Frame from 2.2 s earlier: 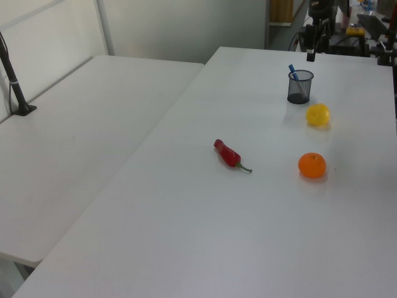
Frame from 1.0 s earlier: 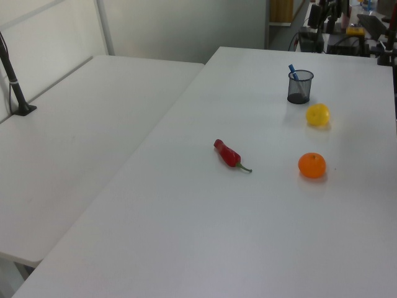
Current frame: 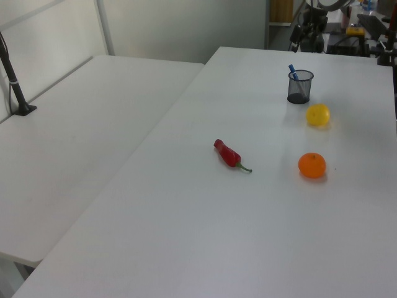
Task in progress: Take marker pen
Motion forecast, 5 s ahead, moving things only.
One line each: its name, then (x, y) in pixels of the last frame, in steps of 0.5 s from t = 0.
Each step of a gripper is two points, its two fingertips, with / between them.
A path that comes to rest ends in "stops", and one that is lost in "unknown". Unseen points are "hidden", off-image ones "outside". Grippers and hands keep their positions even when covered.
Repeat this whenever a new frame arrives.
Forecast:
blue and white marker pen: (298, 83) (298, 83) (298, 83) (299, 83) (297, 81) (292, 68) (286, 44) (288, 51) (287, 69) (286, 88) (286, 106)
gripper: (310, 44)/(294, 51) (309, 51)/(292, 58) (307, 57)/(292, 65) (296, 66)/(287, 71) (292, 68)/(289, 70) (286, 52)/(283, 53) (283, 26)/(280, 27) (282, 32)/(279, 33) (276, 50)/(273, 51) (273, 72)/(270, 74) (271, 90)/(268, 92)

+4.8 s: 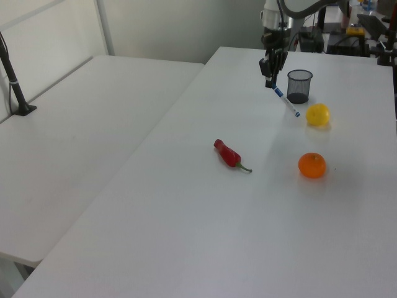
blue and white marker pen: (285, 101) (287, 114) (289, 127) (287, 138) (285, 143) (284, 145) stops
gripper: (271, 85)/(269, 87) (271, 99)/(269, 101) (271, 113)/(269, 115) (272, 123)/(270, 126) (271, 129)/(269, 132) (271, 118)/(263, 128) (275, 92)/(262, 103) (287, 74)/(274, 84) (294, 62)/(280, 71) (300, 56)/(286, 64) (300, 56)/(286, 64)

